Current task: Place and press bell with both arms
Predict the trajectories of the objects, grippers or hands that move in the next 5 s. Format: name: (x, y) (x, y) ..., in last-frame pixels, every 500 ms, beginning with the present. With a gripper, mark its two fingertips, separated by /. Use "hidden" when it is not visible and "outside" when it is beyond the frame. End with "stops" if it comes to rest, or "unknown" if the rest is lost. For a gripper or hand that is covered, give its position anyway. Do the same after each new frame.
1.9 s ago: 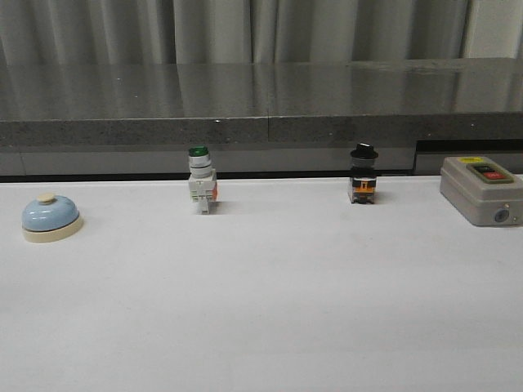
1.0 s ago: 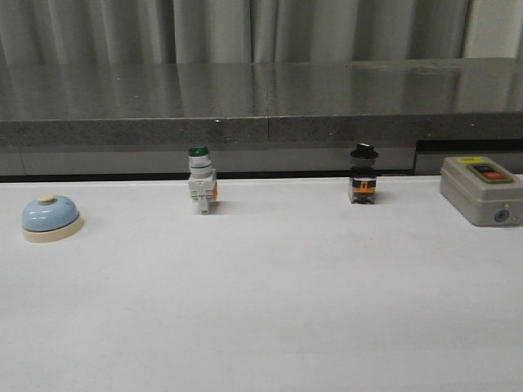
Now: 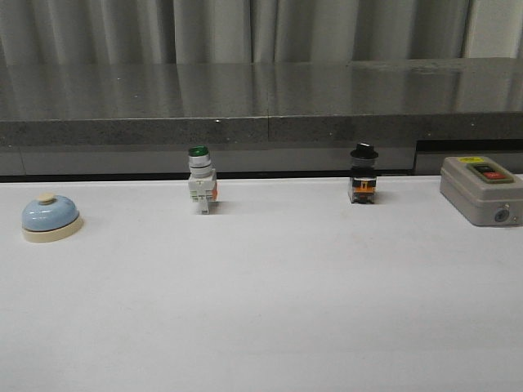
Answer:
blue and cream bell: (51, 219) (51, 219) (51, 219) (51, 219) (51, 219) (50, 219) (54, 182) (128, 154) (243, 241) (259, 261) (265, 264)
robot's left gripper: outside outside outside outside/(43, 122) (26, 191)/(77, 195) (33, 228)/(79, 232) (38, 211)/(74, 214) (123, 154)/(159, 161) (231, 243)/(268, 259) (244, 267)/(285, 288) (238, 247)/(295, 272)

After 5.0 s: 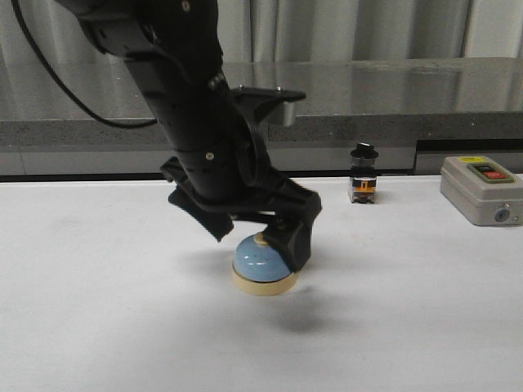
robot's left gripper: (238, 247)/(295, 272) (146, 136)/(204, 142) outside outside outside outside outside outside stops

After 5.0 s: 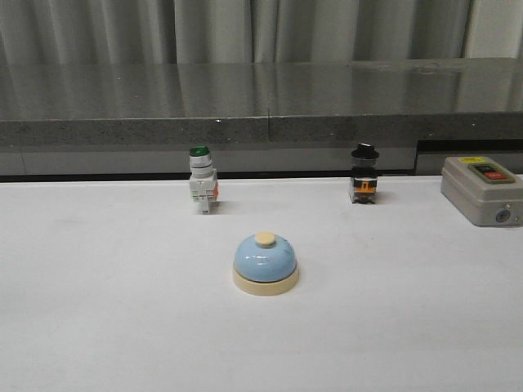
robot's right gripper: outside outside outside outside (334, 183)/(334, 183) (273, 213)/(273, 213) (270, 241)/(270, 241) (271, 192)/(271, 192) (430, 79)/(430, 79) outside outside

